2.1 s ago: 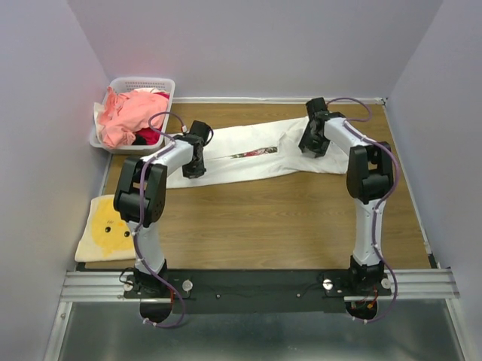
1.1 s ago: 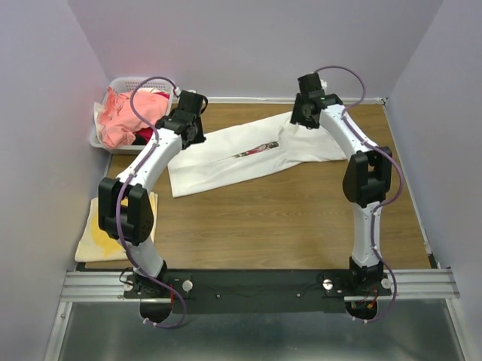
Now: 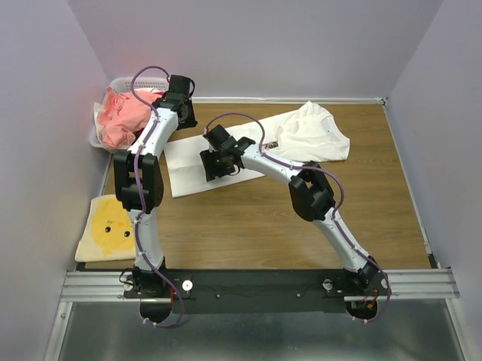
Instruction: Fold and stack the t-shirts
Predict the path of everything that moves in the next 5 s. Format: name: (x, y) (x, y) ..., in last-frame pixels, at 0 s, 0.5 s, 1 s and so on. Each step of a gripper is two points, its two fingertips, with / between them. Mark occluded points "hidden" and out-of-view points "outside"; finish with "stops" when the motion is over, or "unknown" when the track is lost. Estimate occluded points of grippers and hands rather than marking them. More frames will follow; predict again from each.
white t-shirt with floral print: (256, 150) (263, 168) (273, 197) (273, 197) (273, 197) (267, 192) (254, 182) (246, 178) (246, 178) (246, 179) (257, 189)
robot's left gripper: (187, 127)/(191, 126) (192, 129)/(196, 129) (227, 137)/(232, 137) (277, 146)/(282, 147) (282, 155)/(288, 158) (270, 152)/(277, 154) (237, 140)/(244, 140) (235, 131)/(241, 131) (239, 117)/(245, 117) stops
robot's right gripper: (207, 182)/(218, 178) (231, 207)/(243, 202) (280, 250)/(293, 246) (282, 210)/(297, 212) (289, 187)/(305, 191) (294, 184)/(310, 189) (294, 188)/(309, 192) (281, 197)/(296, 197) (264, 205)/(278, 203) (262, 219)/(275, 216) (279, 234)/(292, 230)

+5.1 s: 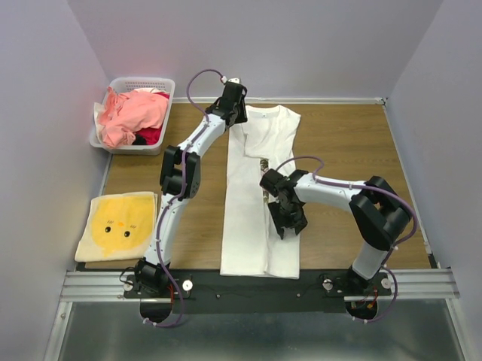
robot's left gripper: (237, 118)/(243, 118) (239, 127)/(245, 126) (244, 127)/(244, 127) (243, 125)/(243, 125) (241, 122)/(241, 122) (235, 119)/(238, 119) (223, 102)/(230, 101) (218, 149)/(225, 148) (227, 215)/(234, 215) (229, 259)/(236, 259) (222, 267)/(230, 266)
robot's right gripper: (283, 237)/(296, 234) (287, 238)/(300, 235) (288, 238)/(301, 235) (289, 240)/(303, 236) (290, 240)/(303, 237) (289, 240)/(303, 237) (285, 225)/(304, 223) (289, 212)/(312, 213) (300, 227)/(316, 229) (296, 238)/(314, 241) (297, 249)/(310, 251)

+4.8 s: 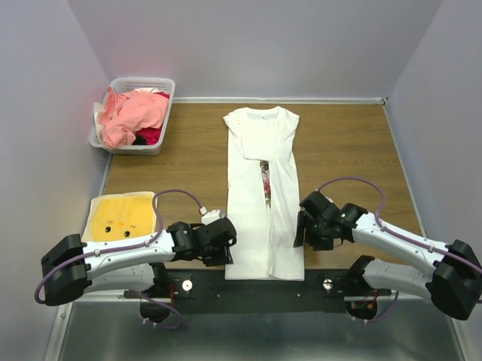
white t-shirt with floral print: (264, 193) (264, 193) (264, 193) (264, 193) (263, 189) (263, 178) (263, 165) (262, 159) stops
robot's left gripper: (224, 263)/(232, 262) (223, 268)/(229, 267) (229, 268)/(234, 267) (231, 268)/(231, 268) (231, 262)/(231, 262) (234, 232)/(234, 232) (231, 193)/(231, 193) (231, 171)/(231, 171) (229, 163)/(234, 163) (226, 157)/(231, 156) (230, 179)/(233, 179)
robot's right gripper: (295, 244)/(312, 248) (296, 252)/(308, 255) (297, 261)/(307, 262) (297, 265)/(297, 265) (295, 260)/(295, 260) (290, 232)/(290, 232) (294, 199)/(294, 199) (291, 183)/(291, 183) (286, 169)/(301, 171) (289, 162)/(306, 164) (278, 182)/(290, 183)

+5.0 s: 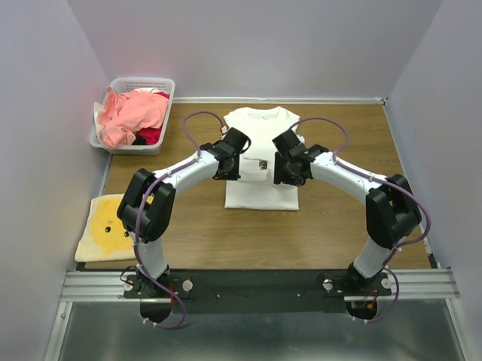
white t-shirt with floral print: (262, 158) (263, 155) (264, 153) (265, 150) stops
robot's left gripper: (230, 179)/(233, 179) (234, 185)/(236, 185) (238, 176)/(240, 176) (236, 172)/(238, 172) (237, 157)/(239, 157) (237, 138)/(239, 138) (222, 141)/(223, 141) (223, 164)/(228, 164) (225, 178)/(230, 178) (226, 178)/(232, 178) (226, 191)/(234, 191)
robot's right gripper: (278, 182)/(290, 183) (274, 194)/(283, 194) (272, 187)/(281, 188) (274, 181)/(283, 182) (280, 166)/(288, 167) (281, 147)/(289, 147) (297, 141)/(312, 143) (298, 173)/(314, 176) (292, 187)/(306, 191) (292, 191)/(303, 195) (292, 191)/(303, 195)

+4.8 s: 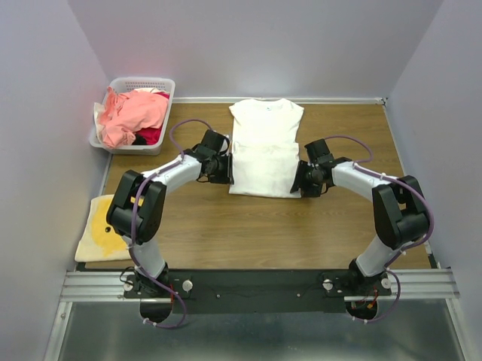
white t-shirt with floral print: (266, 148) (266, 148) (265, 156) (264, 165) (263, 176) (263, 178) (263, 169) (260, 165) (257, 159) (257, 153) (257, 150)
robot's left gripper: (228, 183)/(234, 183) (228, 190)/(236, 190) (236, 189)/(236, 189) (233, 205)/(233, 205) (235, 221)/(235, 221) (231, 214)/(231, 214) (233, 185)/(233, 185) (225, 161)/(225, 161) (225, 145)/(225, 145) (224, 133)/(228, 133) (211, 114)/(219, 113)
robot's right gripper: (292, 191)/(303, 195) (290, 190)/(301, 194) (292, 192)/(292, 192) (295, 207)/(295, 207) (302, 218)/(302, 218) (306, 207)/(306, 207) (307, 184)/(307, 184) (296, 161)/(296, 161) (288, 149)/(288, 149) (286, 141)/(287, 141) (289, 119)/(300, 123)

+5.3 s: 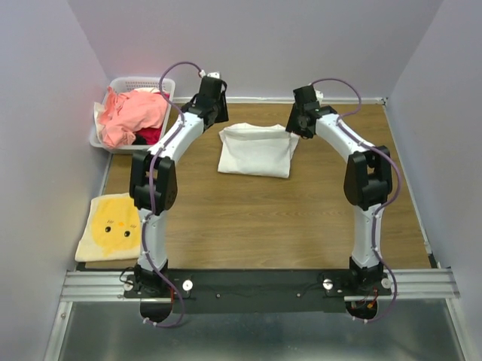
white t-shirt with floral print: (257, 150) (257, 150) (257, 150) (257, 150) (255, 148) (255, 147) (255, 147) (254, 147) (253, 147) (269, 146) (314, 142)
robot's left gripper: (217, 118)/(225, 117) (232, 126)/(238, 126) (231, 135)/(237, 135) (235, 123)/(241, 123) (226, 126)/(232, 126) (223, 108)/(229, 107) (207, 112)/(213, 111) (204, 114)/(211, 112) (201, 115)/(208, 114) (200, 115)/(206, 114) (203, 111)/(210, 111)
robot's right gripper: (290, 131)/(301, 135) (279, 137)/(290, 140) (272, 138)/(282, 140) (273, 134)/(283, 137) (281, 135)/(292, 137) (284, 134)/(300, 137) (281, 149)/(298, 152) (276, 150)/(290, 154) (274, 152)/(275, 152) (288, 151)/(288, 151) (341, 147)/(341, 147)

